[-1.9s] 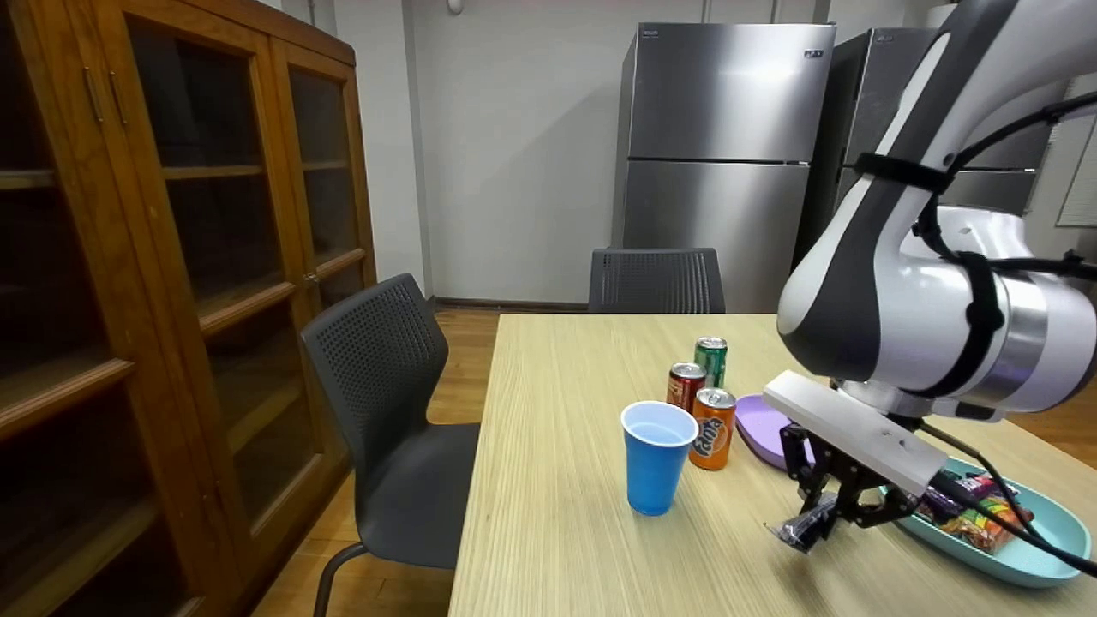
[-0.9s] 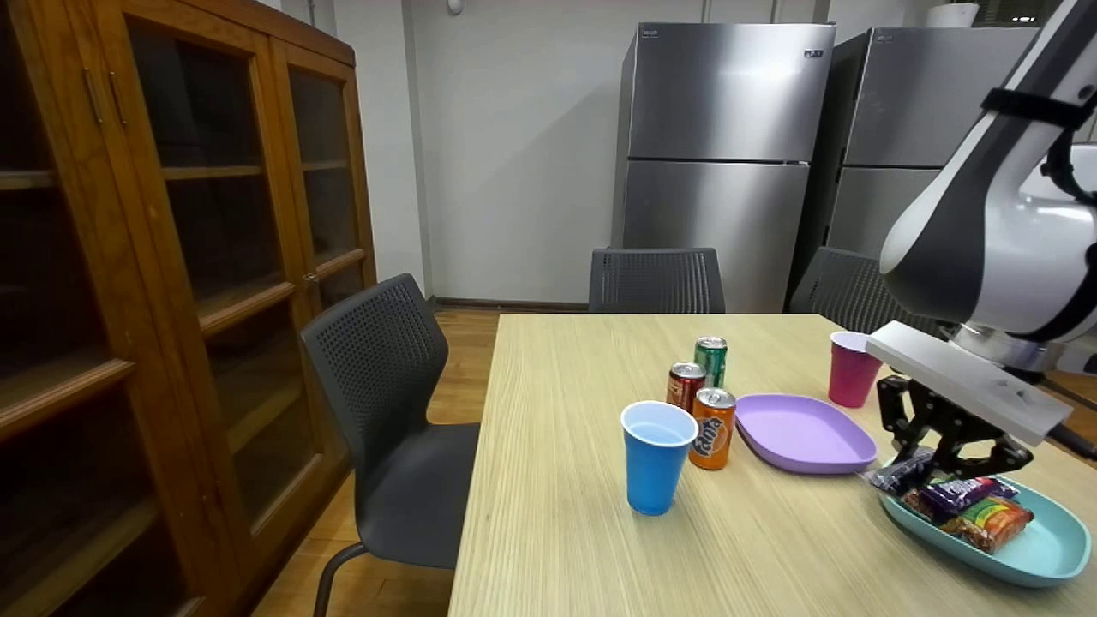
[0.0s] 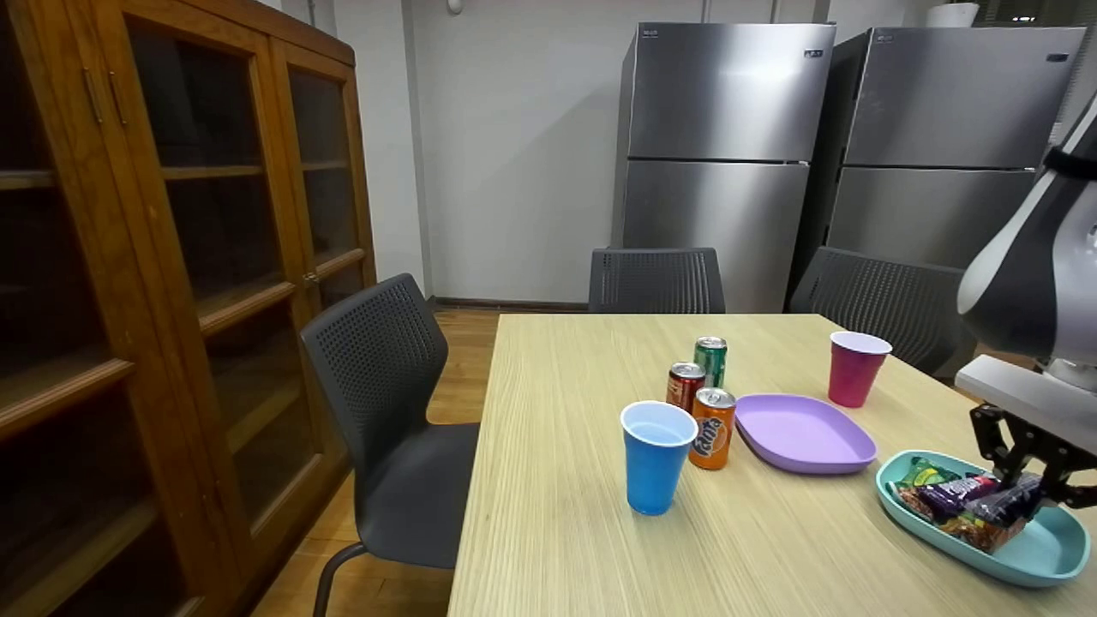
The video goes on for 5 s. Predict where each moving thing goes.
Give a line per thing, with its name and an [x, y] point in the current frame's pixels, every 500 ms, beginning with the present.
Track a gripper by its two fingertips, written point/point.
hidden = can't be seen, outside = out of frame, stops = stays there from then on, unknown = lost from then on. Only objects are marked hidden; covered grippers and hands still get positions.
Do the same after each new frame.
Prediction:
gripper: [1027, 512]/[1004, 499] [1010, 517]/[988, 505] [1026, 525]/[974, 497] [1048, 513]/[954, 466] [1041, 481]/[949, 437] [995, 451]/[906, 414] [926, 417]/[844, 389] [856, 399]/[780, 377] [802, 401]/[731, 383] [766, 412]/[701, 397] [749, 413]/[687, 403]

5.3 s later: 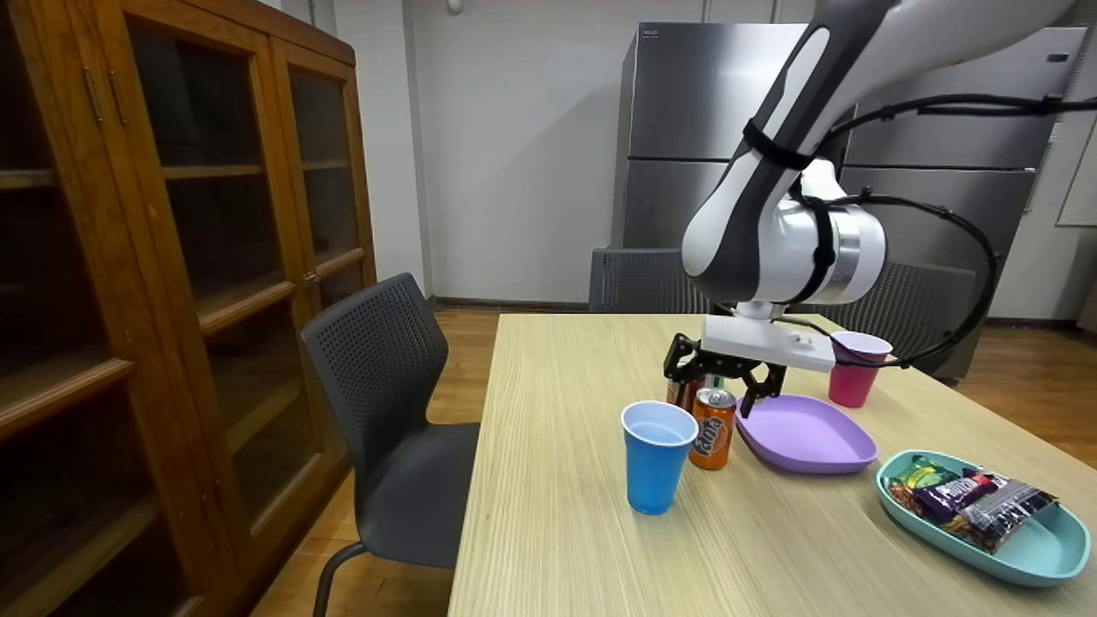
orange Fanta can: [711, 428] [718, 425] [730, 418] [778, 393] [822, 388] [841, 392] [840, 406] [835, 417] stops
gripper: [740, 413]/[680, 404] [726, 411]/[686, 406] [751, 402]/[710, 398] [803, 376]/[760, 370] [854, 374]/[808, 366] [868, 382]/[822, 373] [865, 398]/[819, 389] [866, 401]/[820, 392] [883, 378]/[816, 365] [870, 332]/[803, 318] [811, 329]/[748, 315]

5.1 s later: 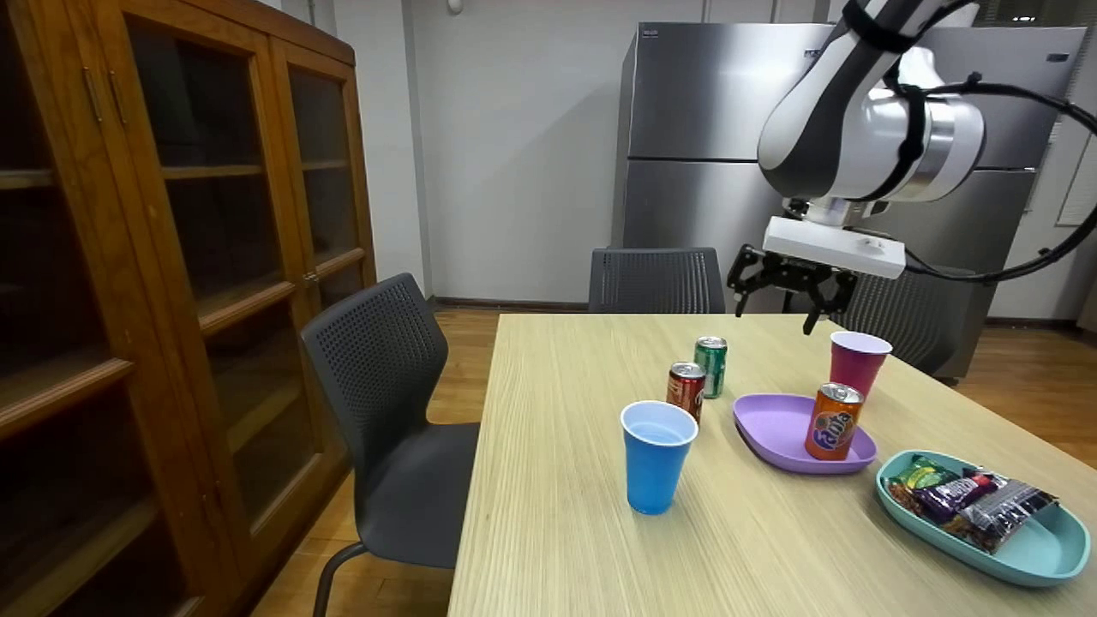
red cola can: [684, 398] [684, 398] [684, 398] [684, 398] [684, 398] [684, 398] [684, 398] [684, 398] [685, 391] [700, 369] [741, 361]
gripper: [803, 330]/[740, 317] [781, 336]/[719, 322] [778, 343]/[716, 334] [738, 347]/[680, 343] [721, 355]/[666, 354] [710, 368]/[657, 369] [707, 372]/[655, 374] [710, 377]/[658, 379] [704, 380]/[669, 382] [716, 350]/[680, 351] [762, 339]/[722, 341]

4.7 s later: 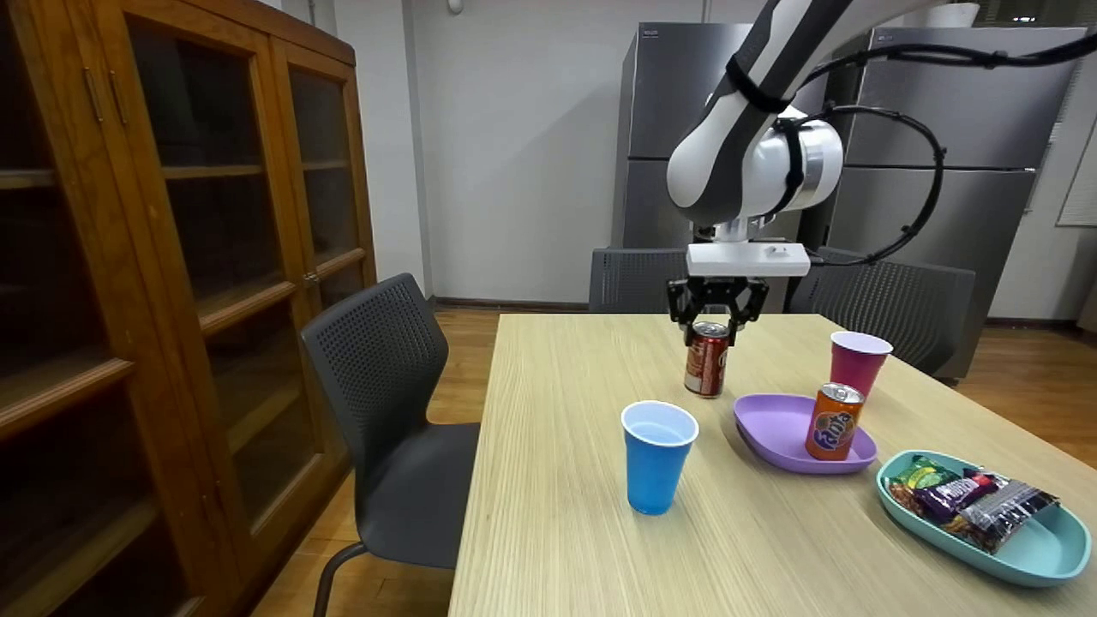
red cola can: [706, 360] [758, 361] [793, 366] [807, 376] [810, 385] [811, 390] [812, 394] stops
gripper: [727, 343]/[690, 344] [781, 342]/[741, 343] [822, 349]/[780, 349] [833, 362]/[790, 361] [835, 372]/[792, 370] [838, 378]/[796, 374] [840, 379]/[795, 374] [840, 349]/[779, 343] [810, 317]/[751, 310] [792, 314]/[734, 307] [788, 324]/[731, 318]

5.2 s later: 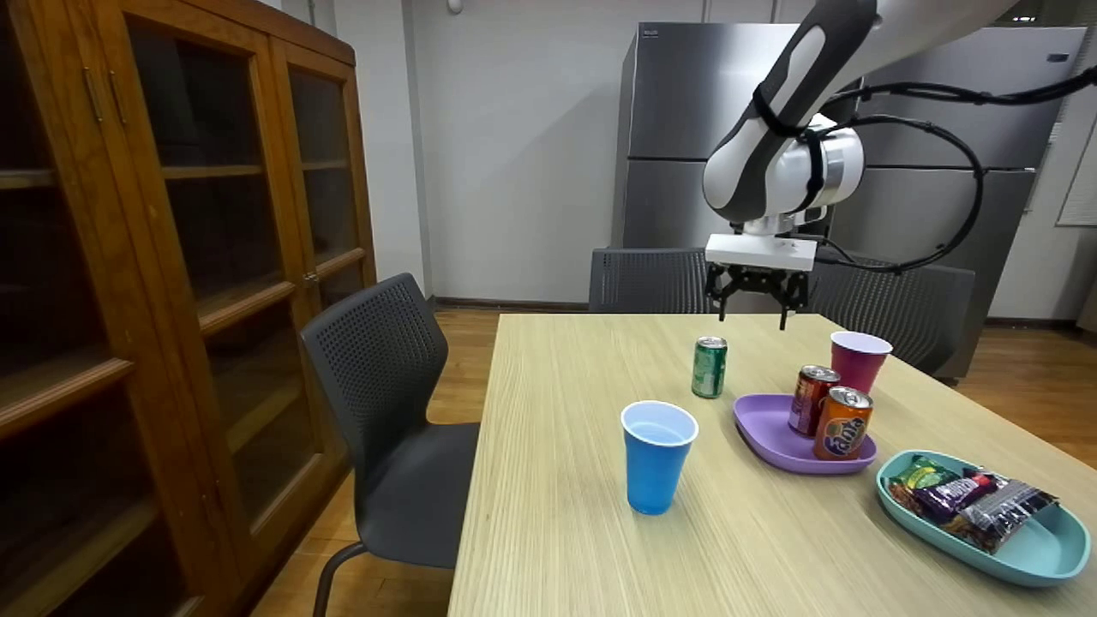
green soda can: [708, 367] [708, 367] [708, 367] [708, 367] [708, 366] [712, 357] [723, 352] [735, 351] [758, 375] [773, 392] [780, 403]
gripper: [780, 327]/[724, 321] [764, 331]/[711, 326] [750, 337]/[699, 333] [742, 345]/[693, 343] [732, 352]/[698, 351] [733, 345]/[700, 343] [740, 327]/[707, 325] [756, 335]/[721, 334] [781, 358]/[742, 356] [800, 375]/[759, 373] [803, 385]/[762, 382]

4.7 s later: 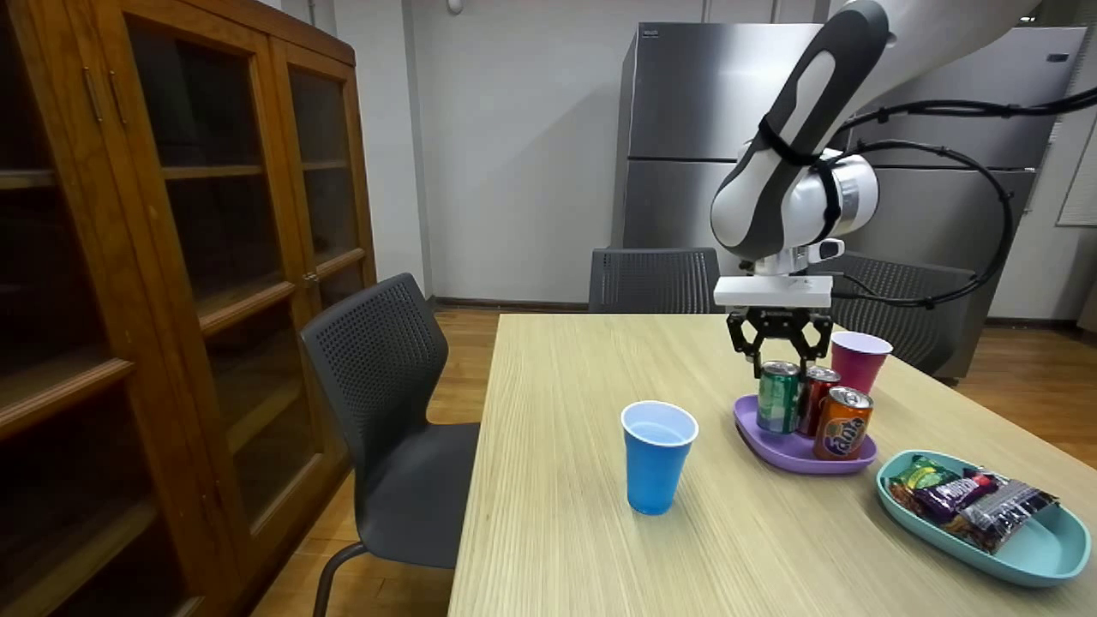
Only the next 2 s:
gripper: [802, 380]/[761, 378] [804, 386]/[763, 382] [818, 338]/[755, 334] [807, 283]/[743, 280] [808, 286]/[744, 283]

